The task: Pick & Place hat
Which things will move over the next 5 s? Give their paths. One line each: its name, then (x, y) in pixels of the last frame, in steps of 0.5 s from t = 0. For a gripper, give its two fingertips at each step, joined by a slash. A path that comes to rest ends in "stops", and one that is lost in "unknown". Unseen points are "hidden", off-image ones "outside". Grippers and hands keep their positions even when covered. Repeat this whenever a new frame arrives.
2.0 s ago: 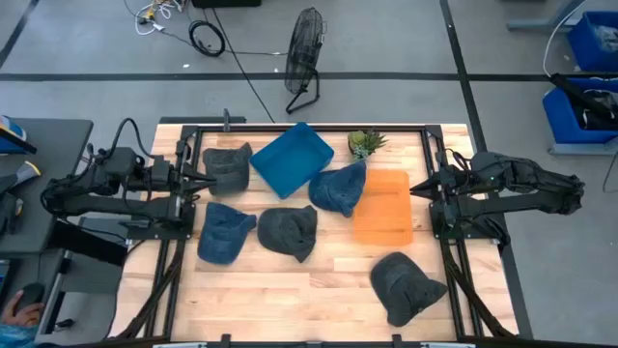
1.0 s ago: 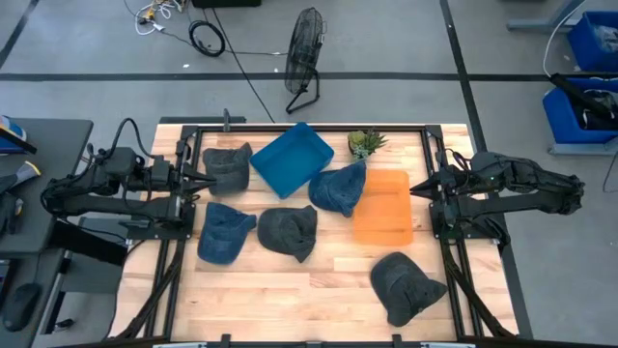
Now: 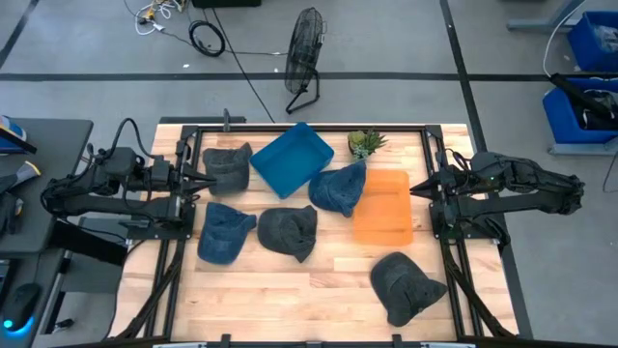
robot's left gripper: (217, 180)/(217, 183) (217, 180)/(217, 183) (217, 180)/(217, 183) (217, 180)/(217, 182) (217, 180)/(217, 182) (217, 176)/(216, 178) (234, 164)/(234, 167) (237, 146)/(243, 159) (236, 146)/(243, 159) (237, 145)/(243, 158) (244, 149)/(250, 161)

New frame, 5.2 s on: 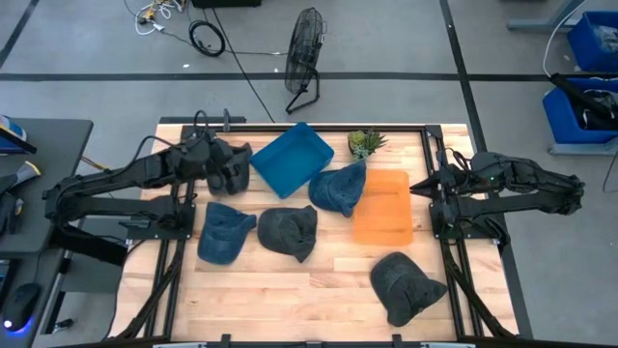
blue denim cap: (338, 188) (338, 188) (338, 188) (338, 188) (338, 188) (338, 188) (338, 188) (339, 187) (352, 177) (370, 171) (372, 178)
robot's left gripper: (246, 150)/(252, 161) (250, 154)/(255, 165) (251, 155)/(255, 166) (257, 160)/(260, 171) (262, 155)/(266, 166) stops
robot's right gripper: (409, 192)/(408, 189) (409, 192)/(408, 189) (409, 191)/(408, 189) (400, 178)/(400, 175) (357, 182)/(358, 173) (344, 175)/(343, 162) (346, 175)/(345, 163) (346, 169)/(346, 168) (353, 159)/(353, 158) (395, 170)/(396, 170) (402, 175)/(402, 174)

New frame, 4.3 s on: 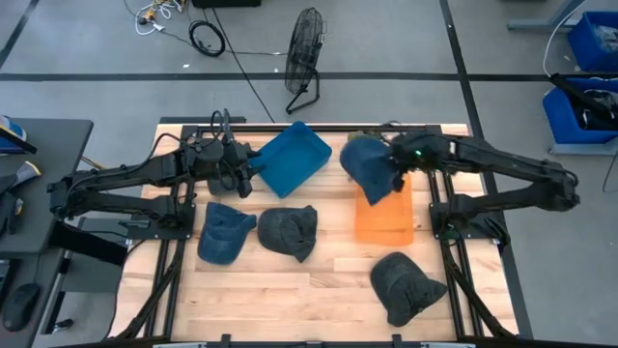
blue denim cap: (370, 168) (371, 175) (373, 183) (374, 189) (374, 192) (374, 193) stops
robot's left gripper: (262, 154)/(266, 166) (262, 154)/(266, 166) (262, 154)/(266, 166) (262, 154)/(266, 166) (262, 154)/(266, 166) (262, 154)/(266, 166) (261, 155)/(265, 167) (261, 155)/(266, 167) (253, 163)/(257, 173) (235, 172)/(239, 183) (240, 196)/(242, 207)
robot's right gripper: (384, 159)/(384, 159) (403, 180)/(403, 180) (398, 181)/(398, 181) (384, 186)/(386, 185) (380, 191)/(386, 189) (400, 192)/(405, 190) (406, 207)/(406, 207) (382, 198)/(382, 198) (356, 186)/(356, 185) (354, 185)/(358, 179) (354, 185)/(358, 178)

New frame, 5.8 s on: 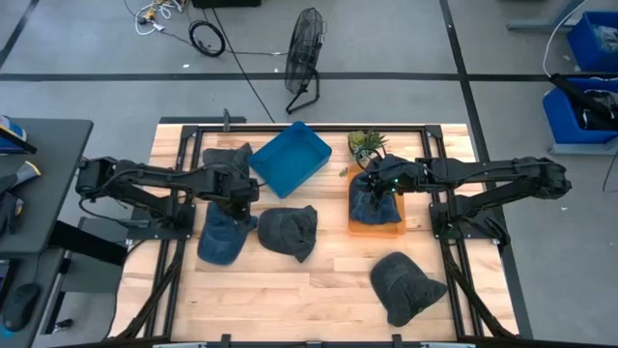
blue denim cap: (224, 233) (224, 233) (224, 233) (230, 212) (260, 189) (281, 186) (284, 188) (285, 186) (289, 181) (311, 175) (370, 178)
robot's left gripper: (243, 214)/(248, 222) (250, 215)/(254, 224) (247, 222)/(251, 231) (244, 221)/(244, 222) (267, 204)/(266, 204) (277, 201)/(276, 201) (278, 207)/(278, 207) (281, 203)/(279, 204) (286, 199)/(282, 205) stops
robot's right gripper: (356, 187)/(360, 180) (356, 187)/(360, 180) (356, 187)/(360, 180) (356, 187)/(360, 180) (351, 184)/(354, 175) (312, 177)/(315, 164) (300, 183)/(301, 166) (304, 178)/(304, 177) (306, 174)/(306, 174) (330, 156)/(330, 156) (395, 177)/(396, 177)

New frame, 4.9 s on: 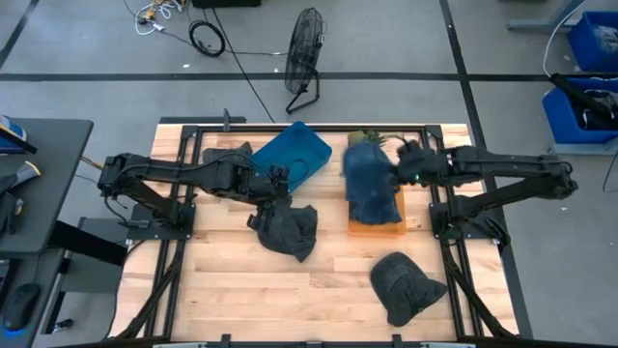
blue denim cap: (370, 173) (372, 196) stops
dark gray cap: (227, 169) (227, 169) (227, 169) (227, 169) (227, 169) (227, 169) (227, 169) (227, 169) (224, 167) (228, 151) (274, 146)
robot's left gripper: (286, 198)/(283, 206) (286, 197)/(283, 205) (286, 196)/(283, 205) (278, 197)/(279, 206) (237, 166)/(240, 174) (230, 150)/(234, 156) (237, 158)/(242, 162) (235, 159)/(240, 163) (234, 166)/(235, 166) (236, 138)/(236, 138) (282, 140)/(282, 140)
robot's right gripper: (390, 169)/(390, 169) (388, 198)/(388, 198) (383, 208)/(387, 206) (376, 196)/(380, 191) (359, 202)/(362, 192) stops

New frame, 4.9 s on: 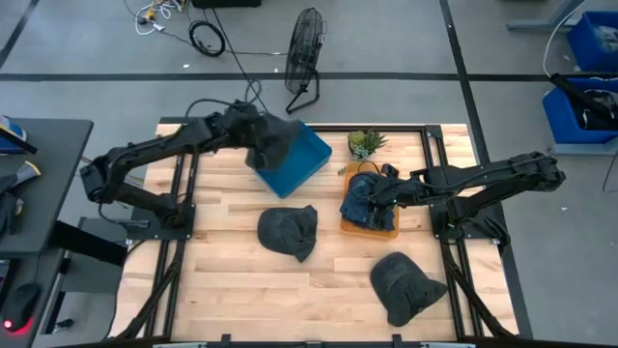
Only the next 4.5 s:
dark gray cap: (270, 143) (287, 152) (288, 158) (279, 163) stops
dark gray cap: (288, 232) (288, 232) (288, 232) (288, 232) (288, 232) (288, 232) (288, 232) (288, 232) (289, 222) (287, 194)
teal plastic bin: (290, 159) (290, 159) (286, 160) (279, 162) stops
robot's left gripper: (277, 137)/(277, 138) (298, 146)/(298, 146) (290, 157)/(290, 157) (285, 171)/(285, 171) (284, 166)/(282, 173) (286, 168)/(284, 177) (290, 210)/(286, 217) (295, 231)/(287, 242) (298, 225)/(291, 233) (294, 214)/(293, 215)

